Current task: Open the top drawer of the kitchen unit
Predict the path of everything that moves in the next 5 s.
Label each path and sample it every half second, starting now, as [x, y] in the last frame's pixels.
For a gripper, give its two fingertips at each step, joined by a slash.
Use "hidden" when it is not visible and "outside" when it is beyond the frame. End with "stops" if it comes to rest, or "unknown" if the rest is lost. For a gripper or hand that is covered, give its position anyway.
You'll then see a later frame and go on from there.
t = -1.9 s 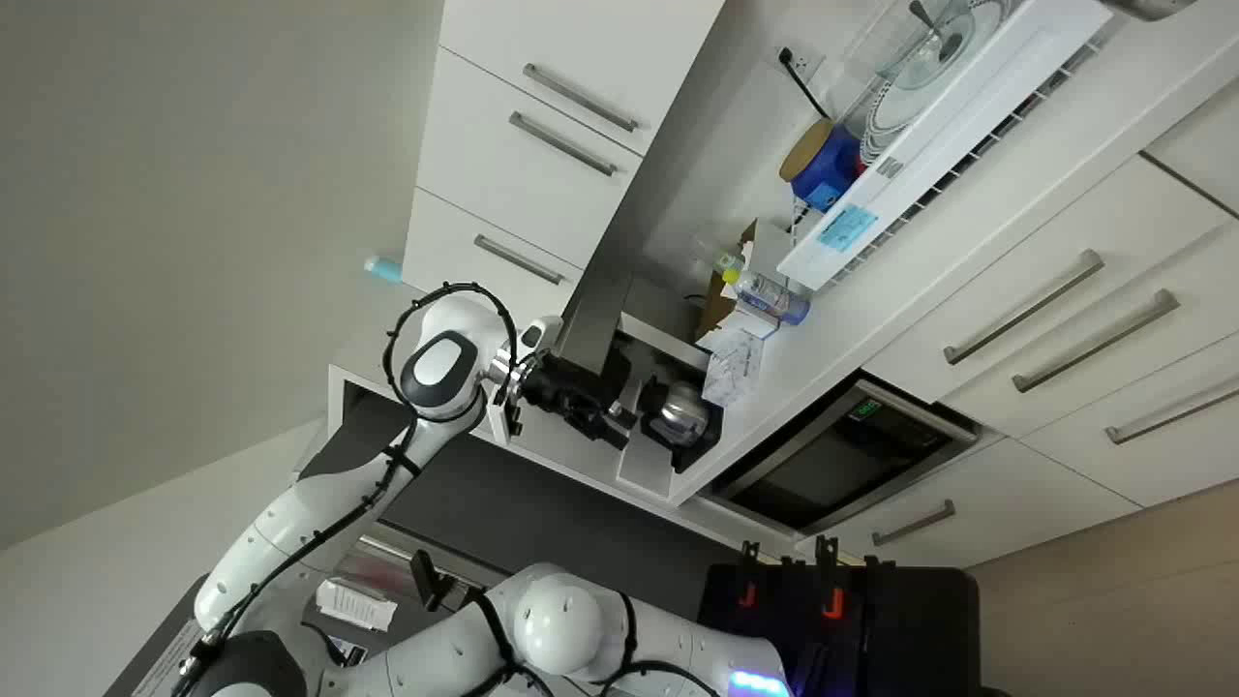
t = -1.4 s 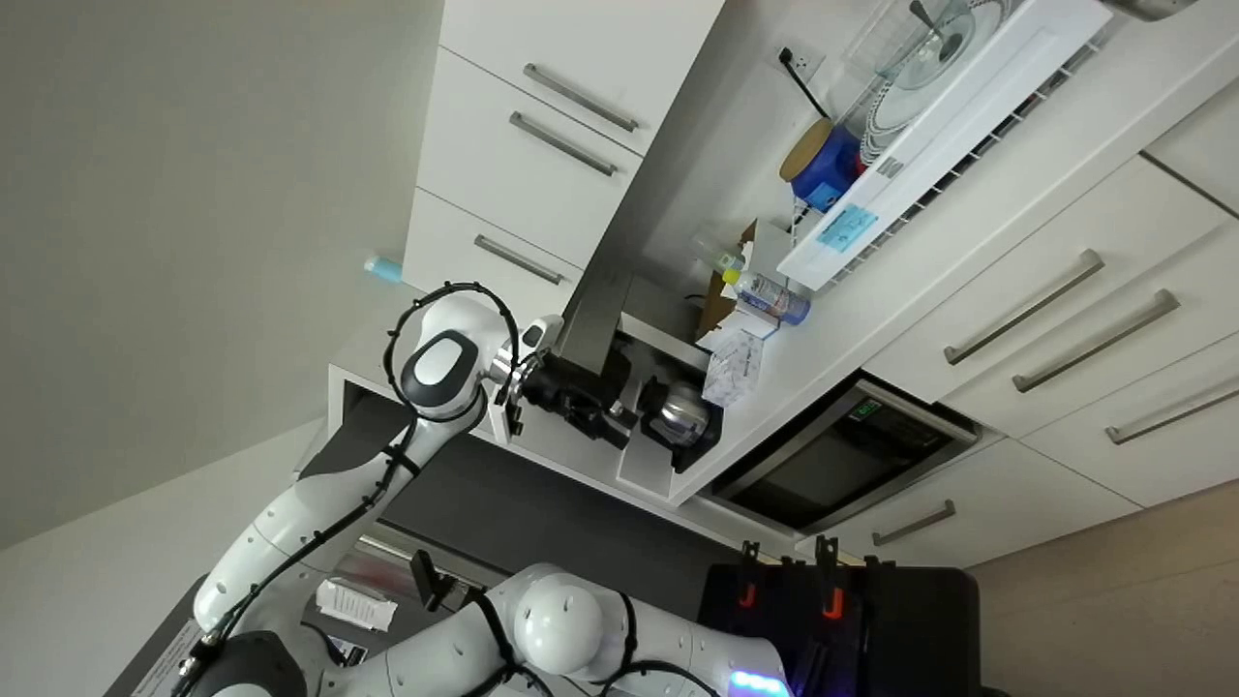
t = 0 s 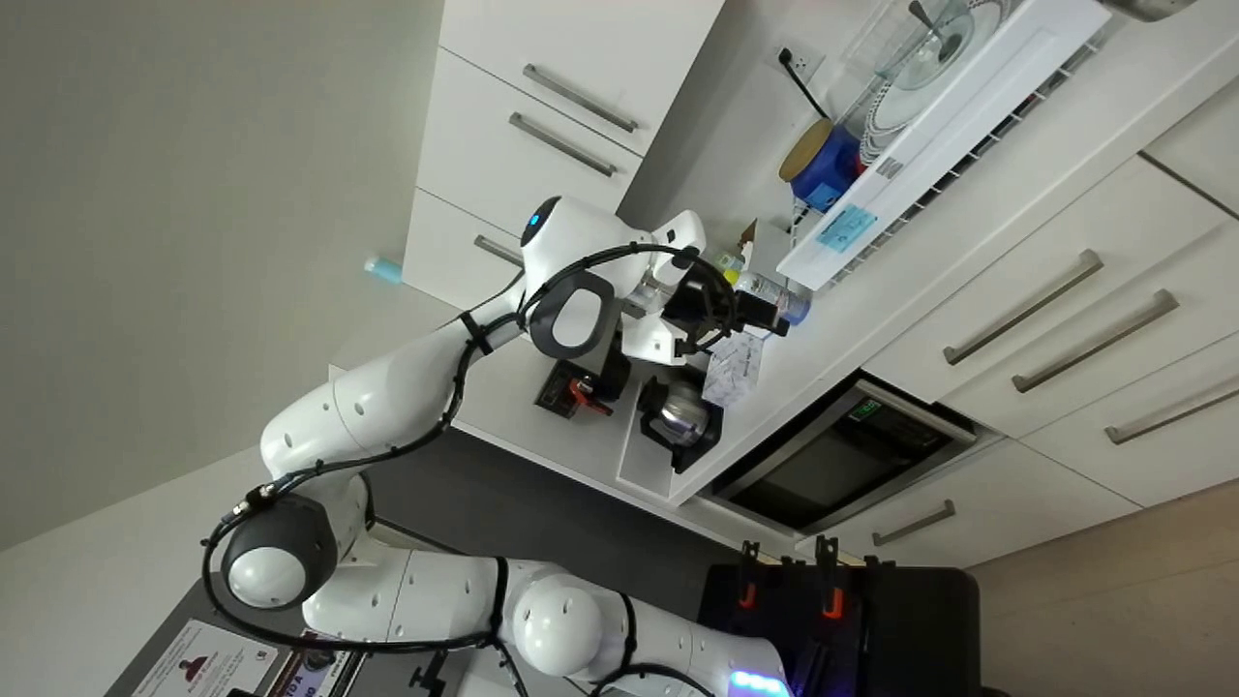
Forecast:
gripper: [785, 327]/[744, 326] [804, 316]/[760, 307] [858, 308]/[804, 283] [882, 314]/[825, 286] [901, 317]/[845, 283] [982, 330]/[923, 289] [1038, 364]/[981, 320] [1043, 356]/[985, 312] [1038, 349]/[987, 309] [1056, 361]/[1006, 322] [1058, 351]/[1009, 315]

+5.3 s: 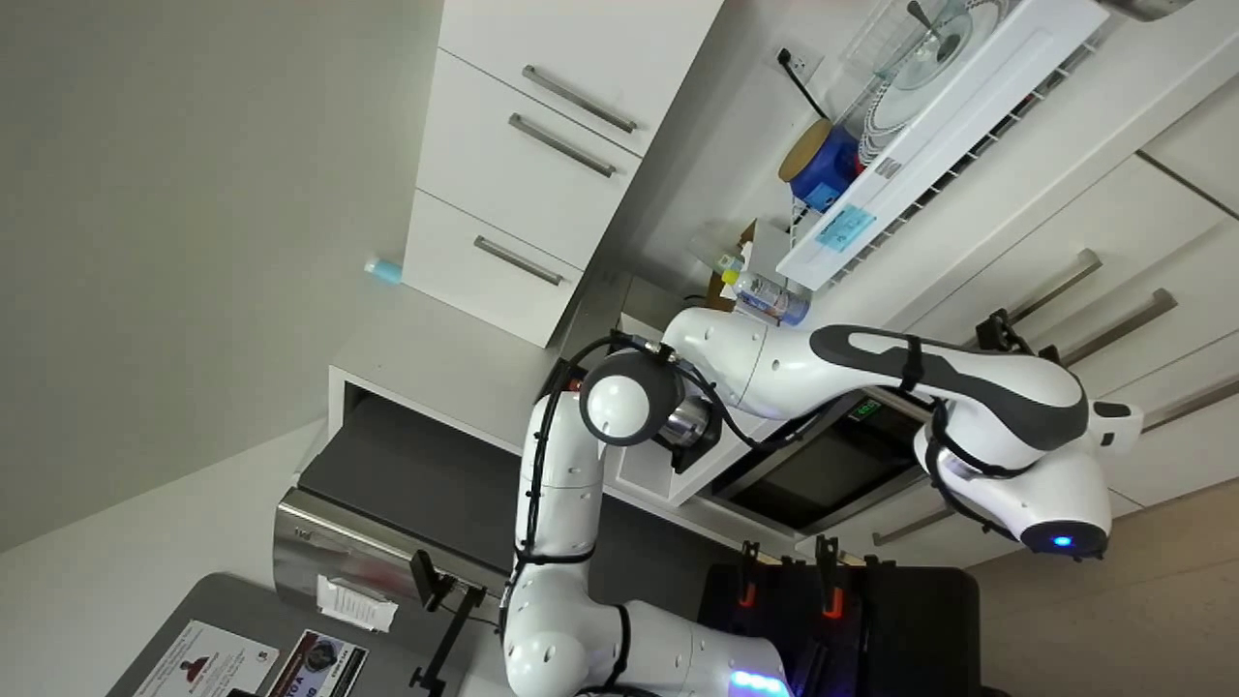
white drawer with metal handle: [1045, 285] [1045, 285] [1045, 285] [1042, 281] [1045, 286] [1060, 303] [1073, 327] [1080, 342] [1084, 352] [1087, 361] [1088, 364]
red table tennis paddle: hidden hidden hidden hidden hidden hidden [1007, 339] [1010, 346] [1016, 357] [1022, 368] [1024, 372]
gripper: [1047, 351]/[1000, 318] [1053, 344]/[1006, 314] [1048, 328]/[1008, 304] [1020, 304]/[1007, 297] [1017, 305]/[1010, 301] [1033, 331]/[1026, 327] [1059, 372]/[1051, 368] [1091, 426]/[1083, 422] [1099, 440]/[1090, 436] [1170, 461]/[1132, 438] [1125, 468]/[1073, 438]

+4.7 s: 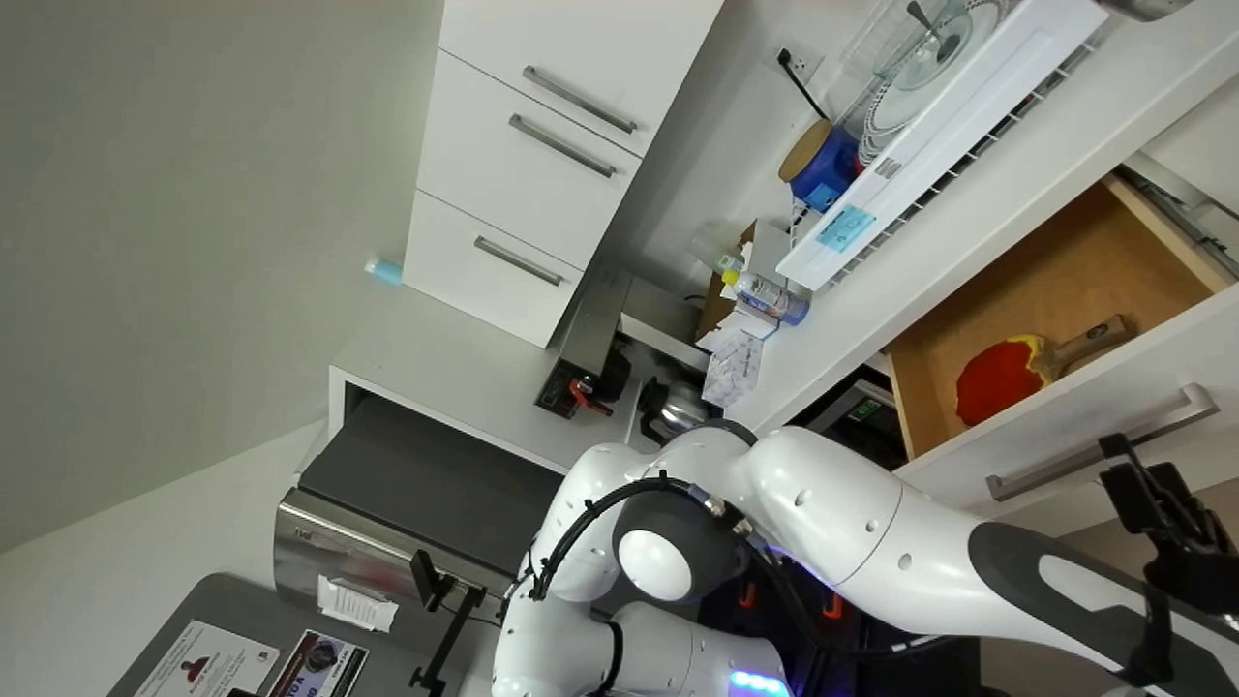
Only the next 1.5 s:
gripper: [1163, 468]/[1117, 441] [1110, 461]/[1053, 429] [1038, 436]/[966, 392] [956, 402]/[885, 358]

